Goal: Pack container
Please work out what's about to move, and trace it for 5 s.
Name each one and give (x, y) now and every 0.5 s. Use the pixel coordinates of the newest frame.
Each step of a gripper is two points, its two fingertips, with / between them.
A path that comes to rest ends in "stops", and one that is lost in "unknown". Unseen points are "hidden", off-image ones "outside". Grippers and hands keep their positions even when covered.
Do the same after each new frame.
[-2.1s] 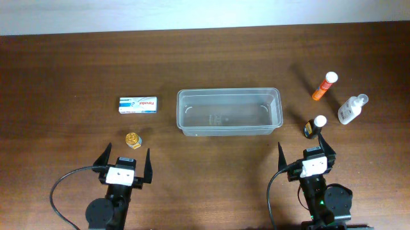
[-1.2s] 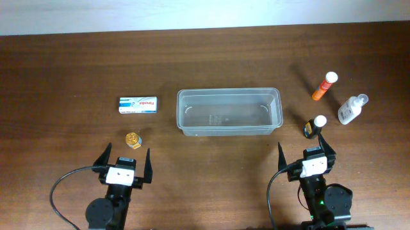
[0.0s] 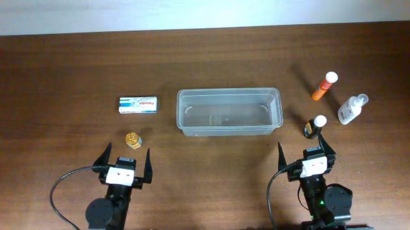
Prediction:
robot's right gripper: (280, 144)/(314, 135) (280, 144)/(314, 135) (280, 144)/(314, 135) (280, 144)/(314, 135) (280, 144)/(314, 135) (280, 144)/(314, 135) (277, 143)/(308, 136) (301, 133)/(339, 130) (327, 108)/(370, 114) (309, 118)/(347, 115) (310, 121)/(343, 121)

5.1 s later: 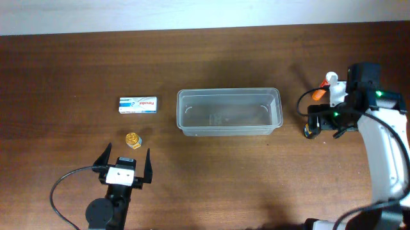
dark bottle with white cap: (315, 127) (315, 127) (315, 127) (315, 127) (315, 127) (315, 127) (315, 127) (315, 127) (315, 116) (307, 92) (281, 98)
robot's right gripper: (309, 123)/(342, 122) (299, 125)/(328, 121) (299, 125)/(327, 119) (297, 124)/(324, 119) (297, 125)/(322, 120) (304, 127)/(324, 123) (307, 126)/(321, 123) (310, 126)/(317, 124) (312, 122)/(319, 121) (307, 82)/(314, 81) (269, 82)/(277, 80)

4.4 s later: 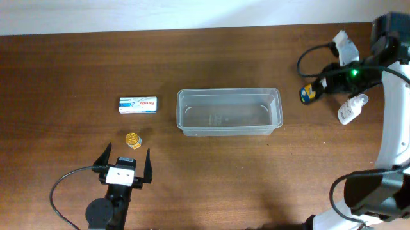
dark bottle with white cap: (313, 91) (287, 97) (261, 103) (236, 109) (222, 112) stops
robot's right gripper: (312, 87)/(319, 87) (272, 80)/(280, 79) (259, 90)/(267, 89) (259, 92)/(267, 91) (253, 90)/(264, 89) (301, 82)/(318, 84) (317, 69)/(335, 72) (319, 74)/(337, 77) (322, 78)/(333, 80) stops

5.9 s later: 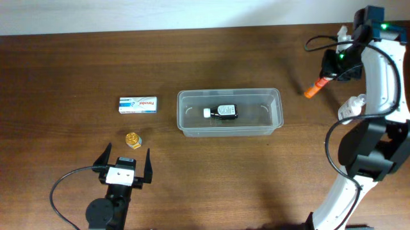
orange tube with white cap: (319, 85) (300, 90) (281, 94) (268, 98) stops
robot's right gripper: (321, 76)/(327, 77) (322, 70)/(327, 71) (284, 80)/(290, 79) (270, 89)/(275, 88) (267, 94)/(273, 93) (270, 94)/(275, 93) (268, 95)/(274, 94) (266, 97)/(277, 95) (288, 74)/(317, 71) (351, 83)/(388, 86) (352, 90)/(385, 91)

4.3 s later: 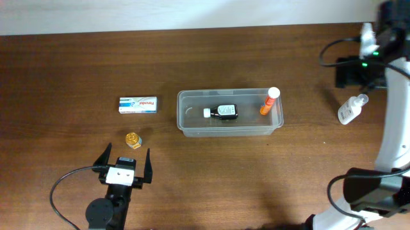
white bottle with clear cap: (352, 109) (352, 109) (352, 109) (352, 109) (352, 109) (352, 109) (349, 104) (344, 85) (297, 79) (265, 97) (260, 103)
robot's right gripper: (337, 82)/(374, 83) (358, 84)/(393, 87) (349, 101)/(381, 101) (341, 106)/(367, 106) (344, 107)/(361, 107) (348, 107)/(357, 107) (346, 108)/(352, 108) (349, 82)/(355, 83) (296, 73)/(303, 71) (258, 95)/(264, 92) (254, 98)/(260, 96)

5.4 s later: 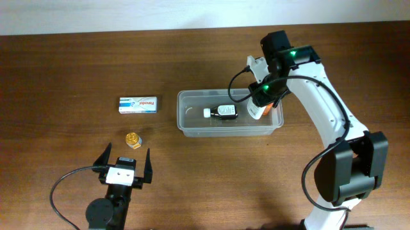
white bottle with clear cap: (261, 105) (259, 119) (264, 123) (264, 123) (264, 123) (264, 123) (264, 125) stops
robot's right gripper: (255, 102)/(261, 99) (253, 106)/(260, 102) (253, 107)/(260, 104) (246, 112)/(249, 110) (236, 120)/(236, 120) (237, 123)/(237, 123) (243, 129)/(243, 129) (246, 129)/(246, 129) (251, 127)/(251, 127) (254, 125)/(254, 125) (259, 123)/(260, 122)

